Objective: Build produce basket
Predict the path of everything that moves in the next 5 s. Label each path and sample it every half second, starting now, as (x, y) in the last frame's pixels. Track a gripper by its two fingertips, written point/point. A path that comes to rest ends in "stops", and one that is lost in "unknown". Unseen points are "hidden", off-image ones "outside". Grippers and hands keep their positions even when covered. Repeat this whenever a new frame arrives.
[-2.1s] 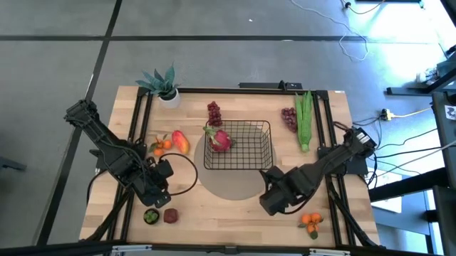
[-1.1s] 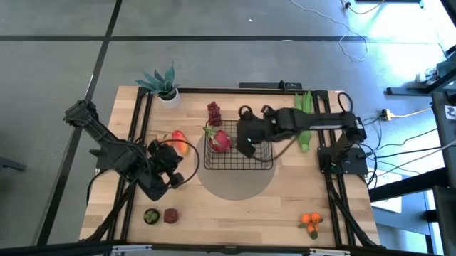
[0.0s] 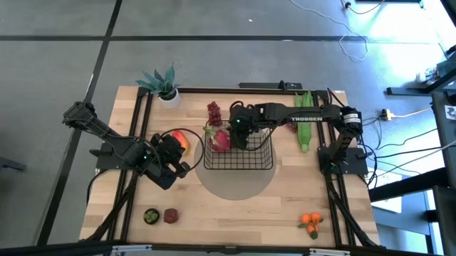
robot's left gripper: (187, 150)/(187, 150) (186, 150)/(186, 150) (186, 150)/(186, 150) (186, 150)/(186, 150) (186, 150)/(186, 150) (189, 141)/(189, 141) (191, 133)/(191, 133) (181, 132)/(181, 132) (177, 124)/(177, 124) (177, 118)/(177, 118) (176, 116)/(176, 116)
robot's right gripper: (237, 129)/(237, 129) (236, 132)/(236, 132) (238, 127)/(238, 126) (234, 124)/(236, 119) (247, 109)/(250, 103) (280, 97)/(284, 92) (290, 105)/(295, 101) (290, 111)/(294, 108) (300, 112)/(305, 111) (305, 112)/(310, 113) (307, 115)/(312, 116)

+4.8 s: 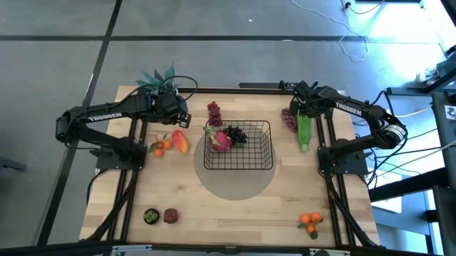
long green leafy vegetable: (304, 121) (304, 121) (303, 119) (302, 115) (295, 100) (277, 82) (267, 75) (266, 83) (269, 94) (258, 102) (250, 111)
robot's right gripper: (305, 114)/(311, 115) (306, 115)/(311, 115) (304, 117)/(305, 117) (304, 109)/(304, 109) (304, 96)/(304, 96) (281, 79)/(281, 79) (273, 77)/(273, 77) (274, 90)/(274, 90) (277, 101)/(277, 101) (266, 108)/(266, 108) (256, 116)/(256, 116)

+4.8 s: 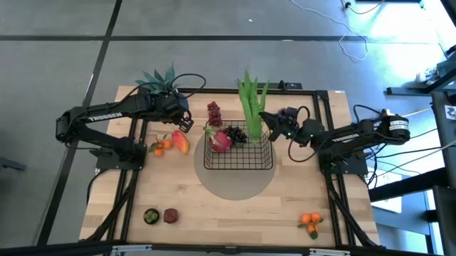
long green leafy vegetable: (252, 107) (247, 116) (246, 122) (245, 122) (242, 122) stops
robot's left gripper: (182, 114)/(182, 114) (182, 114)/(182, 114) (182, 114)/(182, 114) (182, 114)/(182, 114) (181, 115)/(182, 115) (180, 114)/(180, 114) (173, 115)/(173, 115) (170, 142)/(170, 142) (168, 177)/(168, 177) (163, 210)/(163, 210) (163, 215)/(163, 215)
robot's right gripper: (260, 112)/(260, 112) (254, 119)/(254, 119) (253, 123)/(253, 123) (252, 124)/(253, 123) (252, 122)/(253, 120) (259, 114)/(261, 111) (258, 112)/(260, 108) (262, 126)/(263, 122) (269, 147)/(269, 144) (275, 158)/(275, 154) (275, 158)/(275, 155)

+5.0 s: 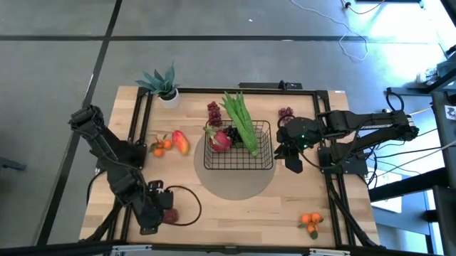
dark red round fruit: (171, 215) (171, 215) (171, 215) (171, 215) (171, 215) (171, 215) (171, 215) (171, 215) (171, 215) (172, 215) (180, 205)
robot's left gripper: (163, 215)/(163, 215) (169, 211)/(169, 211) (168, 205)/(169, 210) (167, 209)/(167, 221) (168, 212)/(168, 225) (168, 211)/(169, 227) (170, 208)/(170, 225) (171, 208)/(172, 224) (171, 207)/(172, 223) (173, 210)/(174, 223) (180, 208)/(182, 219)

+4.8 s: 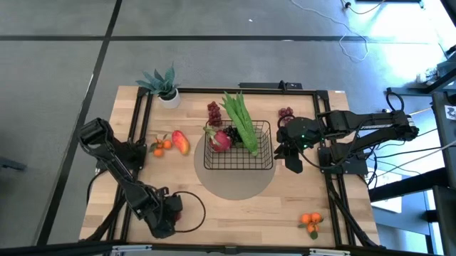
dark red round fruit: (174, 214) (190, 192) (214, 151) (224, 146) (224, 154) stops
robot's left gripper: (175, 211)/(176, 222) (190, 189)/(194, 198) (213, 149)/(218, 157) (219, 147)/(224, 155) (218, 152)/(222, 161) (217, 152)/(221, 161) (217, 153)/(222, 162) (216, 152)/(222, 164) (217, 145)/(223, 158) (202, 146)/(209, 160) (187, 170)/(197, 184)

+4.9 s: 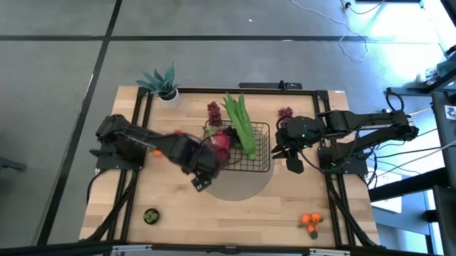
robot's left gripper: (191, 165)/(200, 178) (173, 191)/(184, 204) (166, 184)/(179, 195) (170, 175)/(183, 186) (161, 152)/(176, 159) (160, 167)/(173, 175) (152, 195)/(160, 209) (146, 207)/(153, 222) (147, 209)/(156, 221) stops
robot's right gripper: (272, 158)/(272, 154) (273, 160)/(272, 156) (269, 165)/(267, 161) (273, 168)/(271, 164) (279, 157)/(278, 152) (279, 157)/(278, 152) (279, 160)/(278, 156) (270, 175)/(267, 171) stops

